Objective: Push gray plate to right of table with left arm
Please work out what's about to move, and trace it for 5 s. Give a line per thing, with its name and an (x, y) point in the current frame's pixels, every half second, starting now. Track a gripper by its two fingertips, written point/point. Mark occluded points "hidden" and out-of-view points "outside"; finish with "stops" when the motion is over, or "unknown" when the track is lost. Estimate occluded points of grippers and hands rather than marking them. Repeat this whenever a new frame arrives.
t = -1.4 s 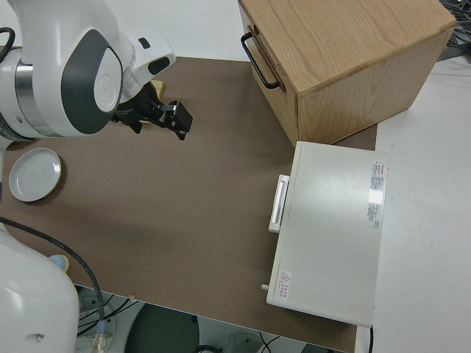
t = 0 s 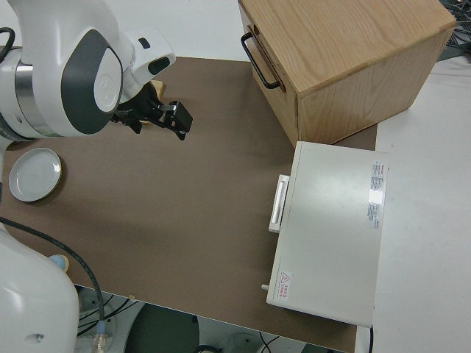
gray plate: (35, 174) (35, 174) (35, 174) (35, 174) (35, 174) (35, 174) (38, 174) (43, 174) (47, 174) (60, 177) (81, 183)
left gripper: outside outside outside outside outside (24, 178)/(11, 185) (25, 178)/(15, 184) (27, 178)/(21, 182) (28, 179)/(26, 181) (41, 180)/(38, 183) (61, 188)/(59, 190)

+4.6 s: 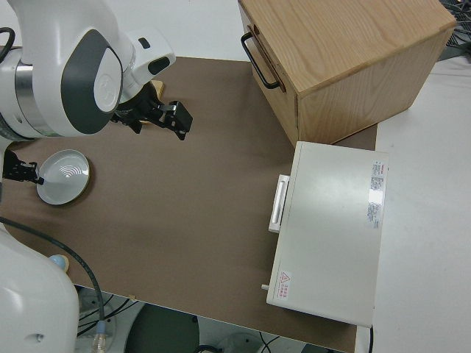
gray plate: (63, 177) (86, 184) (109, 188) (130, 191) (141, 192) stops
left gripper: (43, 181)/(41, 183) (65, 190)/(63, 192) (87, 196)/(85, 198) (107, 200)/(105, 203) (117, 200)/(114, 204) (111, 192)/(100, 199) (105, 184)/(86, 195) (85, 174)/(60, 185) (35, 158)/(9, 165) outside outside

